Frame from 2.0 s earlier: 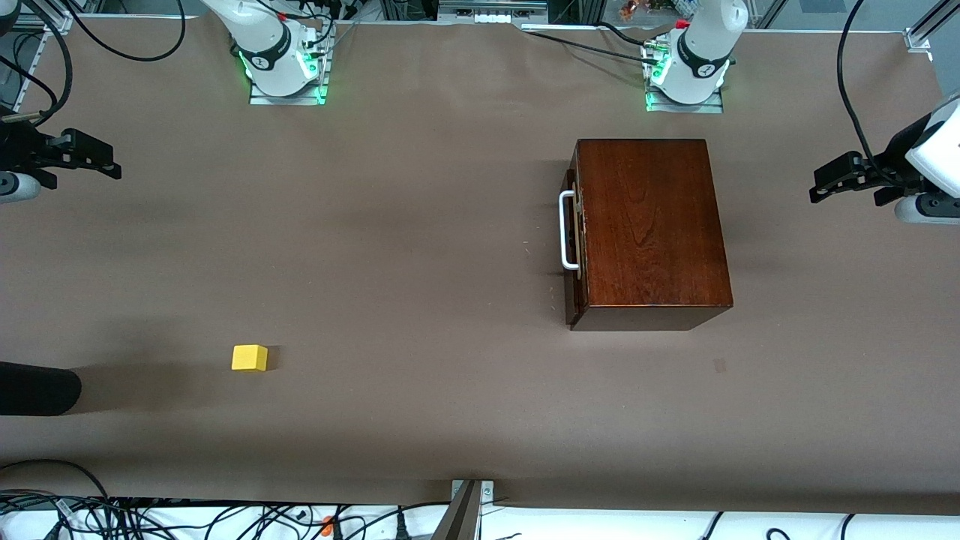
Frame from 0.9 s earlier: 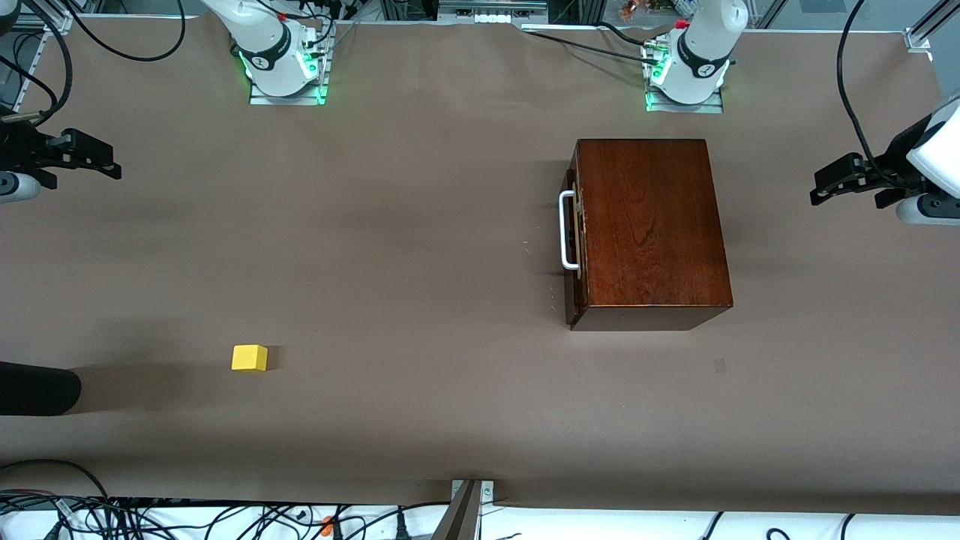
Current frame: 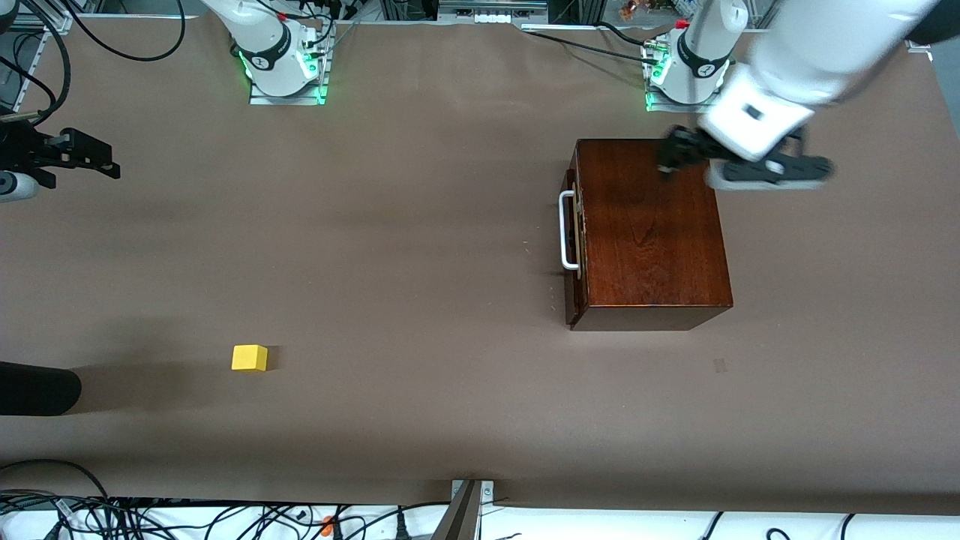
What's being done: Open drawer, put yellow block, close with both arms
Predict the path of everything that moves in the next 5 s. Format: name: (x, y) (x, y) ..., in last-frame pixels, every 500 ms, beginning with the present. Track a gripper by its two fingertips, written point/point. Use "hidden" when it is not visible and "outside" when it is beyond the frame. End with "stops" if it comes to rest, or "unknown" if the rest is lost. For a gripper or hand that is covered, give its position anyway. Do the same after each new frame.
wooden drawer with white handle: (639, 234) (639, 234) (639, 234) (639, 234) (639, 234) (639, 234) (635, 234) (626, 234) (614, 234) (603, 234) (592, 234)
robot's left gripper: (666, 176)/(725, 176) (530, 157)/(584, 153) (502, 197)/(548, 194) (517, 201)/(559, 199) (521, 205)/(562, 204) (522, 212)/(563, 210) (519, 213)/(560, 210) (506, 214)/(546, 211) (493, 213)/(533, 212) (486, 213)/(527, 212) (473, 213)/(513, 211)

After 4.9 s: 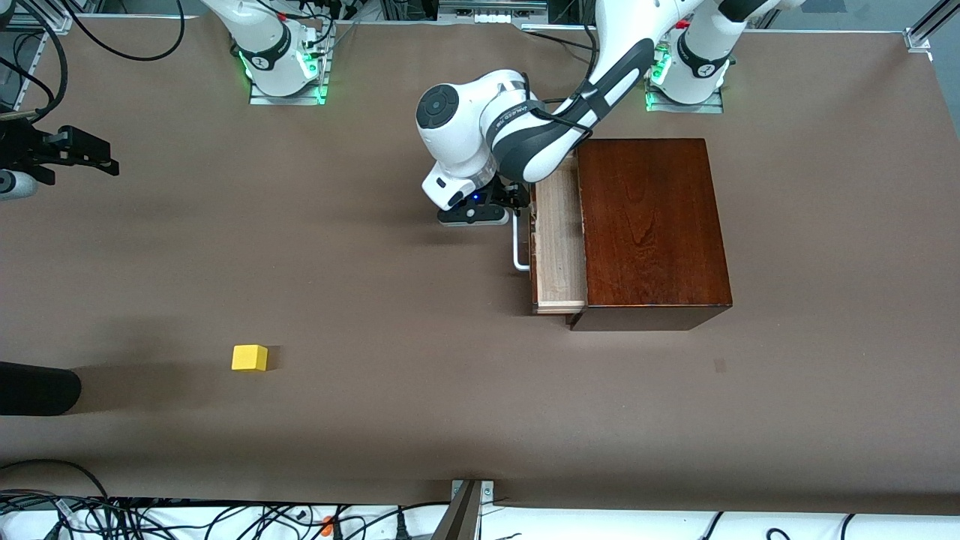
yellow block: (249, 359) (249, 359) (249, 359) (249, 359) (249, 359) (249, 359) (249, 359) (249, 359) (249, 359) (238, 336) (352, 295)
wooden drawer with white handle: (594, 234) (581, 234) (567, 234) stops
robot's left gripper: (475, 213)/(515, 211) (461, 213)/(501, 212) (447, 215)/(488, 214) (432, 214)/(475, 214) (452, 185)/(503, 183) (638, 174)/(698, 172) (768, 187)/(827, 186) (795, 180)/(855, 181) (804, 183)/(865, 186) stops
robot's right gripper: (55, 178)/(114, 170) (55, 178)/(114, 170) (54, 178)/(113, 170) (53, 176)/(112, 169) (54, 187)/(109, 182) (80, 265)/(134, 261) (182, 339)/(228, 338) (215, 364)/(257, 363) (232, 368)/(262, 366) (227, 341)/(252, 339) (328, 304)/(356, 303)

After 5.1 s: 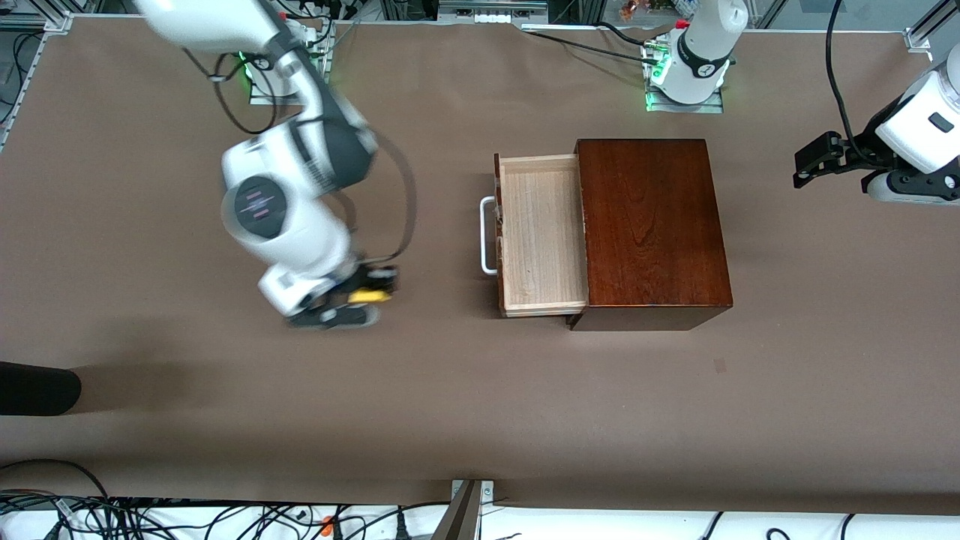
yellow block: (369, 289) (513, 211) (535, 204) (535, 215) stops
robot's left gripper: (798, 182)/(861, 187) (798, 182)/(862, 186) (798, 182)/(862, 186) (799, 182)/(864, 187) (800, 182)/(864, 187) (797, 183)/(860, 188) (733, 186)/(791, 198) (550, 150)/(595, 184) (450, 143)/(458, 187) (462, 181)/(457, 221) (475, 196)/(470, 235)
robot's right gripper: (352, 295)/(380, 294) (494, 228)/(522, 228) (520, 209)/(545, 207) (521, 222)/(547, 221) (500, 218)/(544, 218) (423, 217)/(475, 219) (303, 255)/(356, 261) (137, 262)/(194, 263) (94, 224)/(150, 224) (116, 194)/(170, 195) (94, 183)/(149, 186)

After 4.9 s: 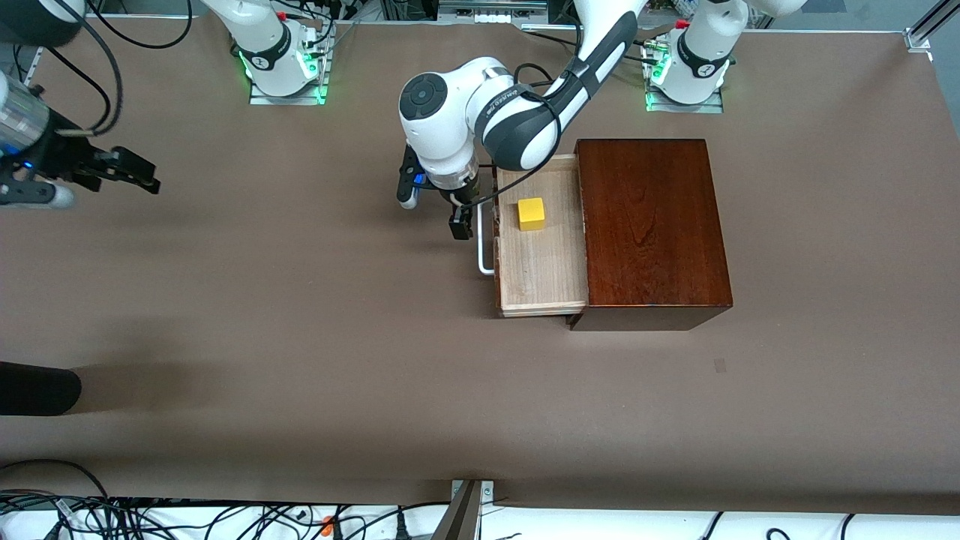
yellow block: (531, 213) (534, 212) (550, 212) (575, 212) (591, 213) hidden hidden hidden hidden hidden hidden
wooden drawer with white handle: (562, 234) (564, 234) (579, 234) (606, 234) (629, 234) (639, 234) stops
robot's left gripper: (473, 195)/(468, 234) (490, 199)/(486, 238) (509, 197)/(507, 237) (540, 208)/(542, 249) (561, 214)/(566, 255) (569, 213)/(575, 255) (570, 213)/(576, 255) (560, 201)/(570, 240) (483, 172)/(522, 193) (565, 175)/(624, 172) (741, 194)/(803, 182)
robot's right gripper: (100, 186)/(155, 188) (87, 176)/(142, 180) (86, 177)/(141, 181) (87, 175)/(142, 179) (87, 173)/(142, 177) (87, 173)/(142, 177) stops

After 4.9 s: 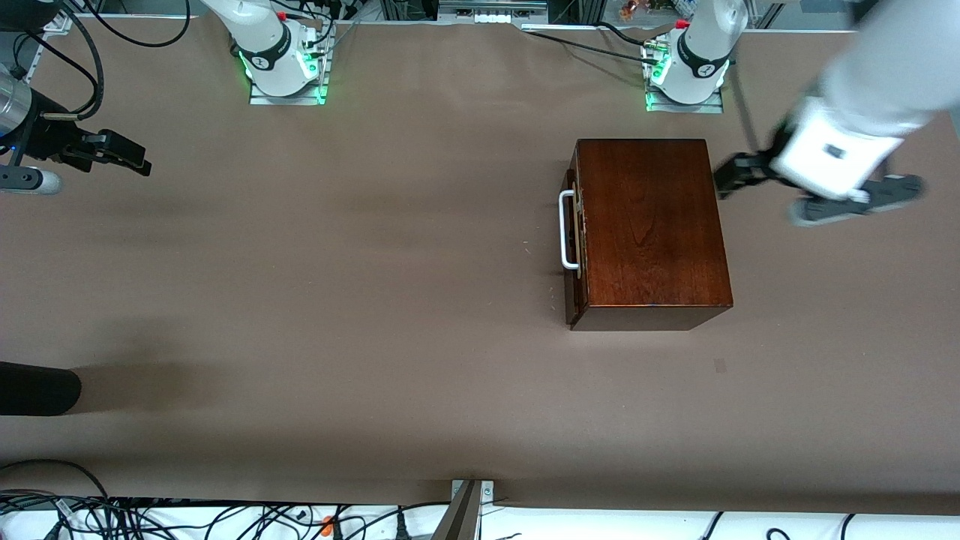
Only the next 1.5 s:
robot's left gripper: (720, 192)/(782, 179) (795, 200)/(850, 192) (788, 183)/(846, 181) (796, 181)/(859, 180)

